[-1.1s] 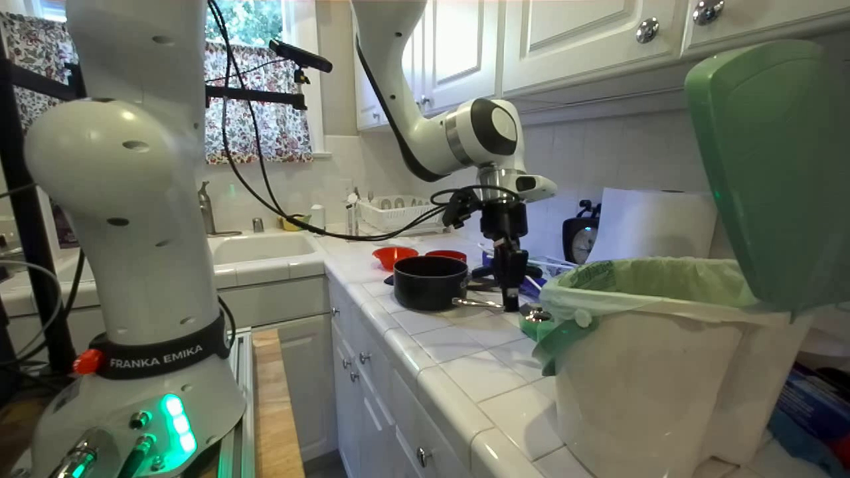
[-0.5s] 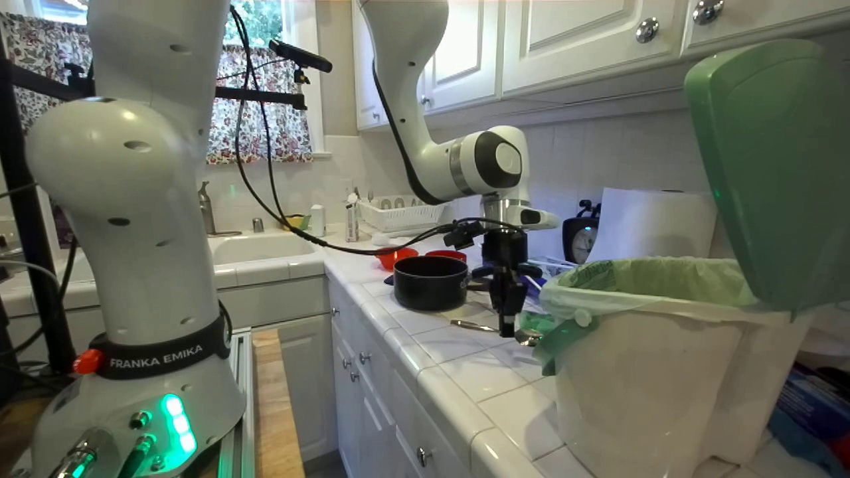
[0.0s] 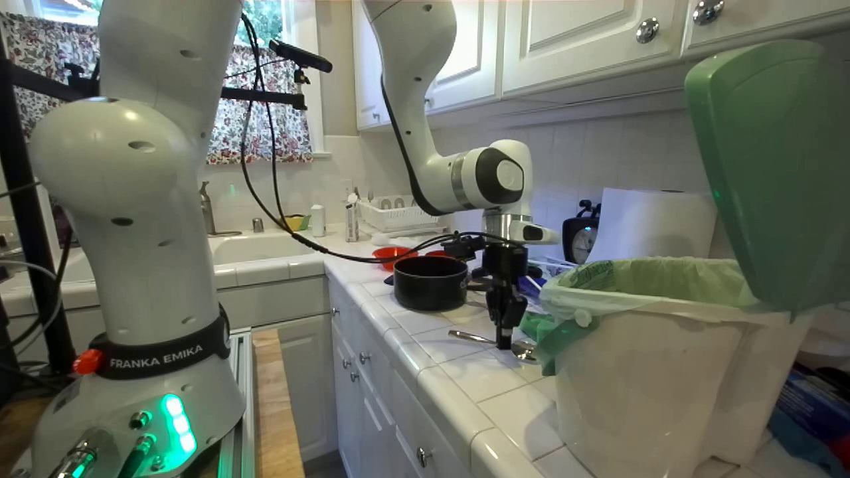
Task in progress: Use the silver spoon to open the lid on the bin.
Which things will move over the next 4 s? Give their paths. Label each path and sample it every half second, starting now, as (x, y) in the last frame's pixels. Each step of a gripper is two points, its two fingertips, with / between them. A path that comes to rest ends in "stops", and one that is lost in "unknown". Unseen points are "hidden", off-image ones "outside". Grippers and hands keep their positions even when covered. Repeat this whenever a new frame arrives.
gripper: (505, 347)/(504, 347) (507, 350)/(506, 350) (512, 358)/(502, 352) (515, 341)/(496, 331) (511, 306)/(495, 298) (511, 273)/(498, 271) (501, 245)/(491, 247) (495, 221)/(489, 224) (489, 208)/(487, 213)

